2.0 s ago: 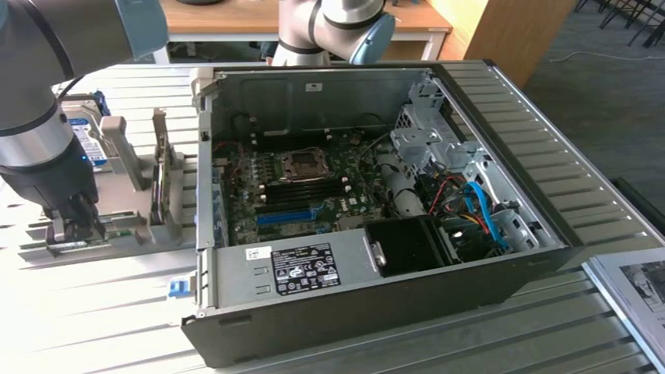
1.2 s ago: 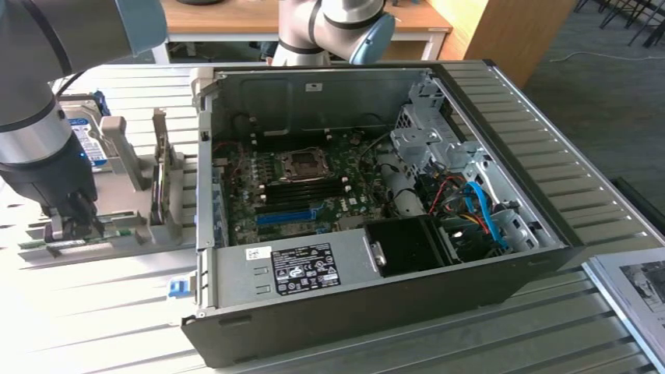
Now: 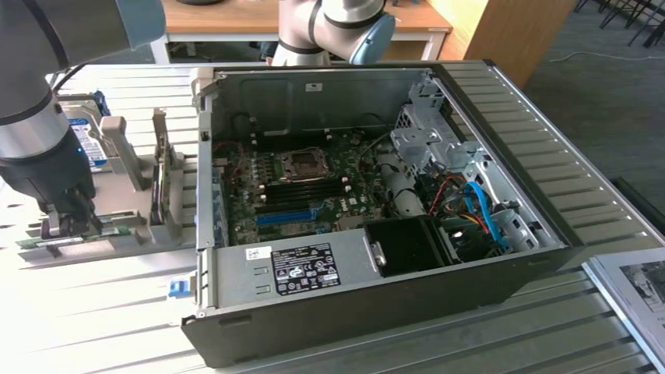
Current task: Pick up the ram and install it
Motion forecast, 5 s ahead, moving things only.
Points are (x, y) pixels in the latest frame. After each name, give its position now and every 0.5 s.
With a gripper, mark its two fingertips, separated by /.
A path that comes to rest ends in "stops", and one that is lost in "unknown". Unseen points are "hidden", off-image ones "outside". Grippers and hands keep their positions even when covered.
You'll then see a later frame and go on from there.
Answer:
green RAM stick: (74, 239) (72, 237) (71, 235) (69, 232) (67, 230) (65, 227) (63, 224) (61, 222) (59, 219) (58, 216) (55, 212)
black robot gripper: (75, 237)/(76, 234) (74, 235)/(75, 232) (72, 233)/(73, 230) (70, 230)/(71, 227) (68, 228)/(69, 224) (66, 225)/(67, 222) (64, 222)/(65, 219) (62, 220)/(63, 216) (61, 217)/(62, 214) (59, 214)/(60, 211) (56, 210)/(57, 207)

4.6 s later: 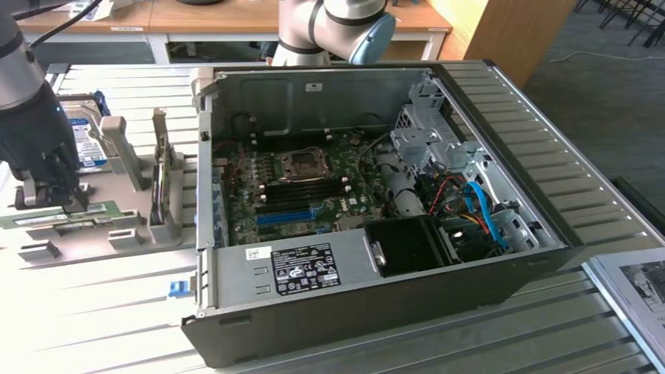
green RAM stick: (57, 215) (55, 212) (53, 208) (50, 205) (48, 201) (46, 198) (44, 194) (41, 188) (37, 182) (34, 176) (31, 171)
black robot gripper: (58, 213)/(59, 210) (56, 210)/(57, 206) (54, 206)/(55, 203) (51, 202)/(53, 199) (49, 198)/(50, 195) (47, 195)/(48, 192) (45, 191)/(46, 188) (41, 185)/(42, 182) (37, 178)/(38, 175) (34, 173)/(35, 169) (31, 168)/(32, 165)

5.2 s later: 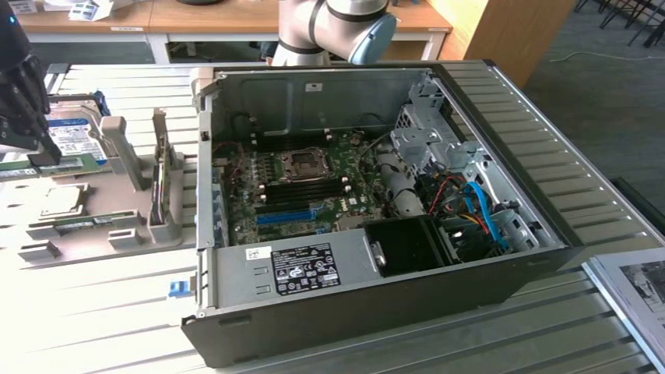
green RAM stick: (30, 169) (28, 165) (26, 161) (24, 158) (22, 154) (19, 150) (17, 146) (14, 142) (12, 138) (10, 134) (8, 131)
black robot gripper: (30, 166)/(31, 163) (27, 162)/(28, 159) (24, 158)/(25, 155) (22, 154)/(23, 151) (19, 150)/(21, 147) (17, 146)/(18, 143) (15, 142)/(16, 139) (12, 138)/(13, 135) (10, 134)/(11, 131) (8, 130)/(9, 127) (6, 126)/(7, 123)

